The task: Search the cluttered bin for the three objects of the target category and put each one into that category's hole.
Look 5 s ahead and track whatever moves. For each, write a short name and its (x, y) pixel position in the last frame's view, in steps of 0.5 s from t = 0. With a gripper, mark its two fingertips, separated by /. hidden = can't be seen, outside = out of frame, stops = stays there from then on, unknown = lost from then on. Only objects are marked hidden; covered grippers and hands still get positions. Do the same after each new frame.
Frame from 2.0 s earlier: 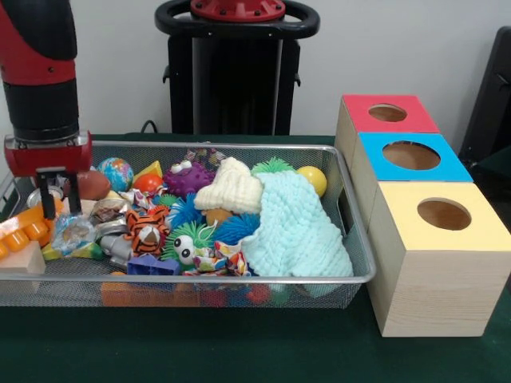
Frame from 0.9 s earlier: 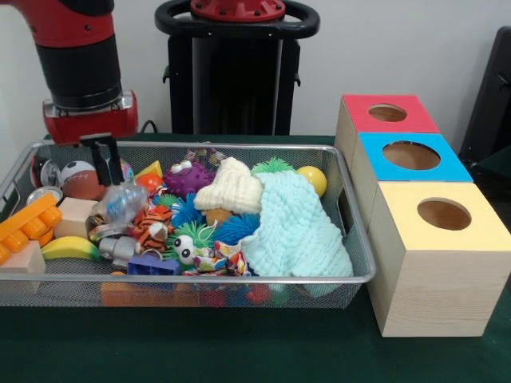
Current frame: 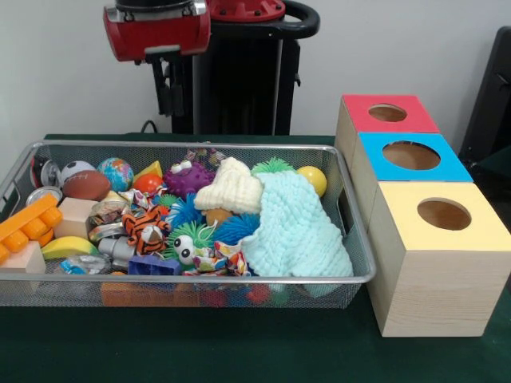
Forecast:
crushed clear plastic bottle: (82, 268) (81, 271) (81, 271) (87, 260) (80, 274) (81, 275) (78, 276) stops
gripper: (170, 113)/(170, 113) (159, 190)/(159, 190) (126, 248)/(126, 248) (91, 256)/(88, 257) (100, 253)/(71, 257) (99, 249)/(70, 253) (100, 243)/(68, 247) (139, 267)/(105, 272) (141, 271)/(107, 277) (139, 269)/(105, 275) (96, 259)/(62, 264)

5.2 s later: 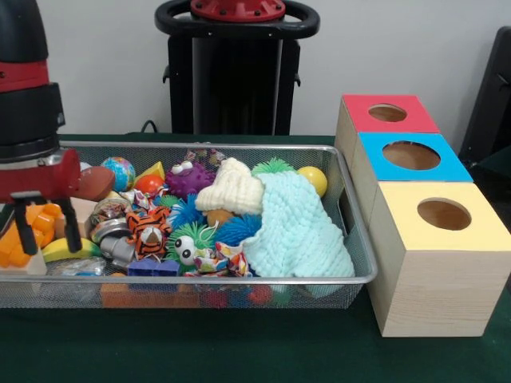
crushed clear plastic bottle: (77, 278) (77, 278) (77, 278) (77, 278) (76, 278) (66, 277) (60, 274) stops
gripper: (71, 253)/(37, 256) (51, 245)/(17, 247) (94, 243)/(61, 247) (120, 251)/(87, 256) (130, 263)/(98, 268) (118, 262)/(87, 267) (118, 264)/(88, 268) (118, 264)/(88, 268) (94, 253)/(62, 257) (86, 241)/(50, 244) (99, 248)/(64, 252)

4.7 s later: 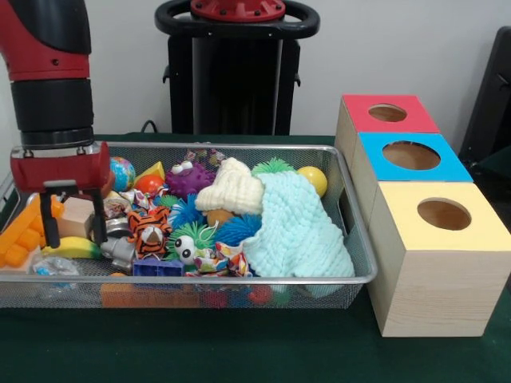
gripper: (90, 243)/(54, 246) (100, 256)/(66, 260) (94, 265)/(59, 268) (93, 264)/(58, 268) (86, 273)/(50, 276) (92, 276)/(58, 276) (100, 269)/(67, 267) (75, 268)/(42, 266) (56, 267)/(23, 265) stops

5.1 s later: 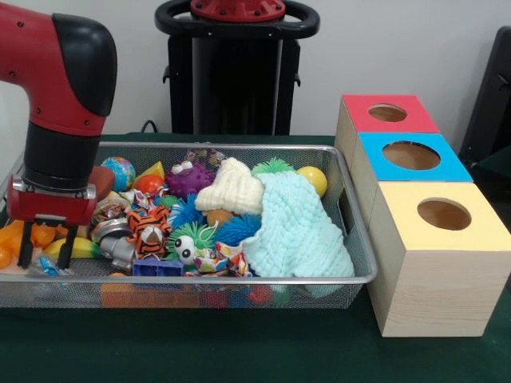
crushed clear plastic bottle: (50, 274) (49, 273) (49, 273) (61, 258) (71, 213) (97, 178) (170, 156) (243, 129) (276, 100) (324, 80) (348, 86)
gripper: (56, 269)/(22, 268) (46, 267)/(27, 266) (46, 267)/(27, 266) (55, 253)/(36, 252) (65, 207)/(45, 206) (93, 169)/(74, 169) (166, 144)/(147, 144) (238, 118)/(221, 118) (269, 86)/(252, 86) (318, 65)/(301, 65) (354, 72)/(337, 71)

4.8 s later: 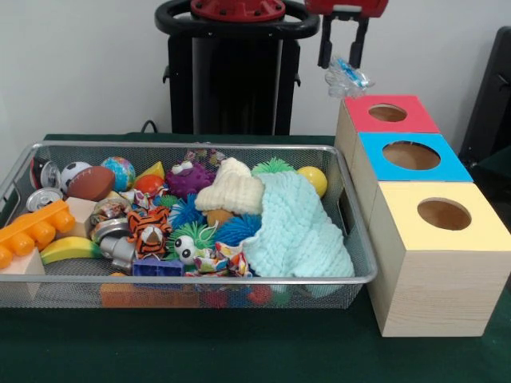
crushed clear plastic bottle: (348, 77) (348, 98) (358, 105) (392, 99) (410, 112) (403, 134) (402, 139) (407, 135) (409, 141) hidden hidden
gripper: (342, 65)/(325, 65) (351, 84)/(334, 82) (347, 96)/(329, 94) (379, 86)/(361, 84) (411, 91)/(394, 89) (401, 122)/(384, 119) (396, 128)/(379, 125) (403, 124)/(386, 121) (409, 122)/(392, 119) (412, 124)/(382, 118) (410, 126)/(380, 121)

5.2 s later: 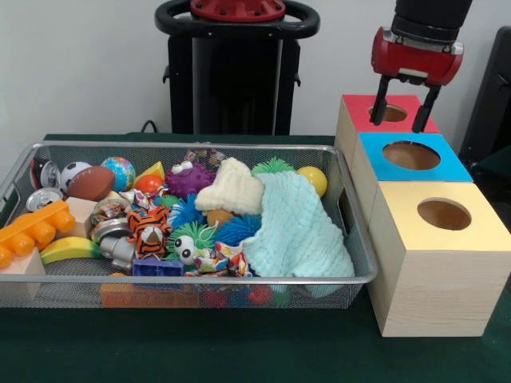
light blue towel: (298, 231) (298, 231) (298, 231) (298, 231) (298, 231) (300, 232) (307, 234) (307, 234) (287, 229) (235, 211) (217, 207)
multicoloured patterned cloth: (220, 263) (220, 263) (220, 263) (220, 263) (221, 262) (221, 260) (226, 258) (225, 258) (208, 254) (174, 243) (164, 246)
blue spiky rubber toy: (240, 231) (240, 231) (240, 231) (240, 231) (241, 231) (245, 234) (255, 242) (252, 242) (224, 223) hidden (152, 180)
purple toy brick: (158, 272) (158, 272) (158, 272) (158, 272) (158, 272) (158, 272) (158, 272) (158, 272) (153, 271) (146, 270) (145, 270)
gripper: (408, 127)/(378, 122) (323, 152)/(291, 144) (222, 175)/(194, 166) (234, 214)/(203, 206) (262, 238)/(230, 234) (270, 250)/(240, 248) (280, 258)/(257, 257) (267, 257)/(267, 257) (237, 238)/(237, 238) (178, 185)/(178, 185) (166, 193)/(166, 193)

